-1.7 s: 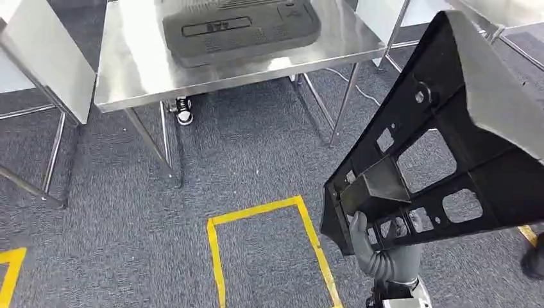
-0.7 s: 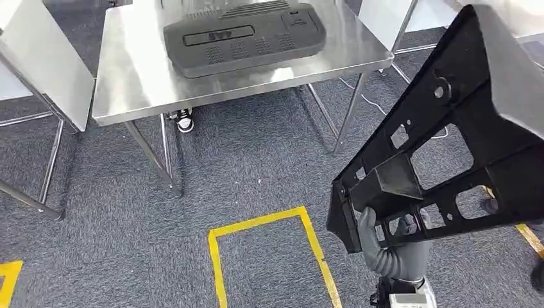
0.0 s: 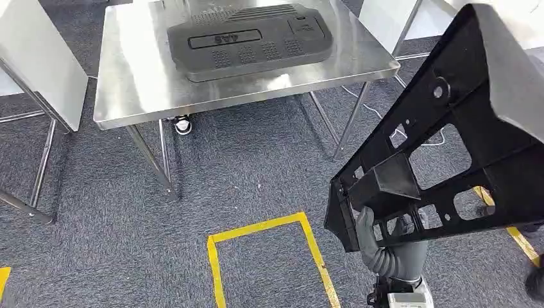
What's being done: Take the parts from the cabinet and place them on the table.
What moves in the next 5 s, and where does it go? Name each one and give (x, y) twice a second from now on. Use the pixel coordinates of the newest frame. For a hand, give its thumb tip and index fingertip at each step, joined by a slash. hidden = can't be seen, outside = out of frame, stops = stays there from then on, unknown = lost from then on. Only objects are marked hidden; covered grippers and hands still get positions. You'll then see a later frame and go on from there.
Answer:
black plastic license plate holder: (439, 148) (439, 150) (439, 151) (439, 153) (438, 154) (437, 155) (435, 153) (432, 151) (431, 151) (425, 151) (409, 151)
right robot hand: (367, 208)/(394, 197) (368, 210)/(395, 199) (369, 212)/(396, 201) (370, 214)/(397, 203) (369, 214)/(396, 203) (368, 214)/(395, 203) (366, 213)/(393, 202) (365, 212)/(392, 201) (365, 212)/(391, 201) (362, 213)/(387, 201) (353, 213)/(374, 198)

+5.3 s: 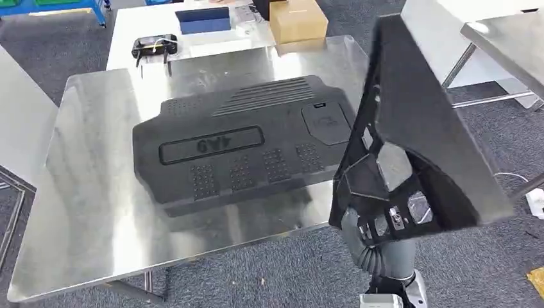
black plastic license plate holder: (402, 151) (359, 141) (279, 124) (222, 121) (239, 135) (268, 142) (284, 147) stops
right robot hand: (350, 211)/(369, 195) (330, 203)/(346, 181) (296, 176)/(300, 150) (265, 156)/(250, 127) (257, 157)/(245, 135) (274, 162)/(268, 143) (286, 171)/(279, 136) (283, 176)/(284, 136) (277, 174)/(282, 134) (261, 164)/(265, 119) (257, 163)/(256, 112)

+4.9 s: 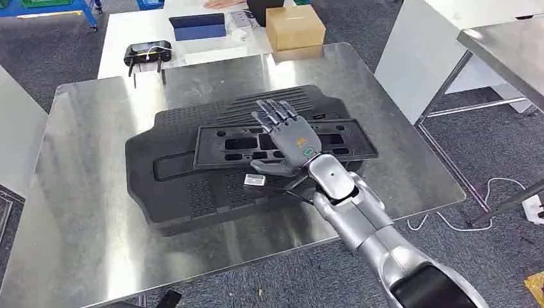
black plastic license plate holder: (285, 144) (285, 144) (285, 144) (285, 144) (286, 145) (279, 146) (272, 143) (276, 138) (281, 131) (287, 119) (286, 107)
right robot hand: (252, 163)/(252, 113) (278, 161)/(272, 107) (321, 188)/(301, 119) (413, 302)/(360, 189) (437, 306)/(397, 195) (459, 307)/(427, 193) (475, 305)/(439, 192) (483, 301)/(445, 192) (481, 299)/(444, 192) (484, 298)/(448, 192) (473, 289)/(439, 190)
seated person's hand: (212, 0)/(203, 4) (213, 0)/(204, 4) (216, 3)/(210, 7) (227, 16)/(236, 20) (226, 18)/(235, 20) (223, 20)/(232, 22) (219, 20)/(227, 23) (221, 16)/(230, 19) (224, 10)/(233, 13) (229, 3)/(236, 6) outside

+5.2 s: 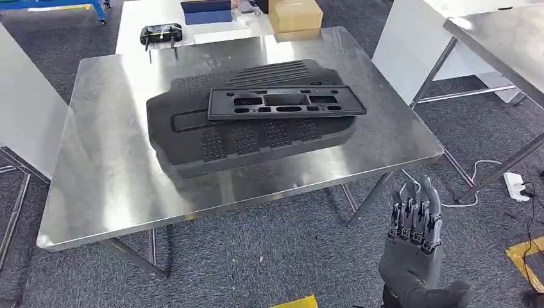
black plastic license plate holder: (286, 102) (285, 89) (284, 80) (286, 69) (286, 61) (298, 52) (294, 42) (290, 33) (280, 26) (284, 17) (252, 17)
right robot hand: (467, 285)/(434, 189) (465, 283)/(434, 189) (458, 277)/(426, 187) (457, 277)/(427, 188) (450, 272)/(424, 185) outside outside outside outside outside outside

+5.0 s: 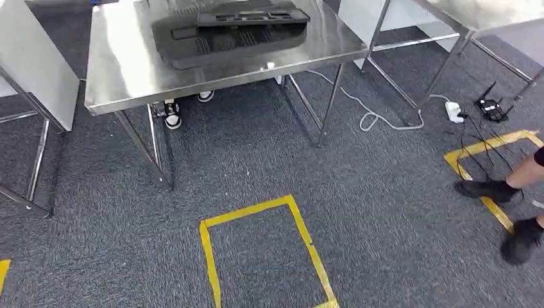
black plastic license plate holder: (252, 17) (204, 15) (138, 23) (85, 36) (36, 49) (13, 65) (0, 75) hidden hidden hidden hidden
human hand on the left: outside (486, 39)/(479, 43) (429, 26)/(422, 30) (376, 14)/(370, 17) (327, 2)/(322, 5) (282, 3)/(278, 7) (233, 7)/(229, 11) (179, 14)/(175, 18) (120, 28)/(115, 31) (57, 46)/(50, 49) outside
human hand on the right: outside outside (541, 70)/(543, 77) (499, 58)/(503, 64) (447, 44)/(452, 48) (393, 25)/(397, 28) (339, 12)/(343, 15) (284, 9)/(289, 12) (231, 11)/(236, 14) (179, 17)/(184, 19) (110, 32)/(116, 34)

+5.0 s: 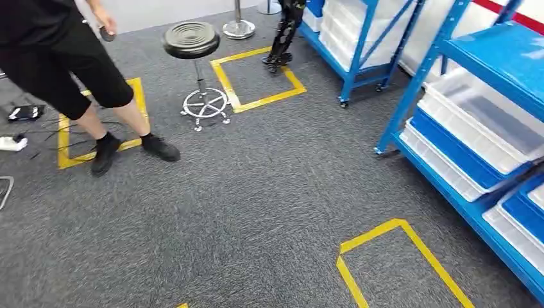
human hand on the right: (110, 32)/(116, 34) (51, 49)/(58, 51) outside outside outside outside outside outside outside outside outside

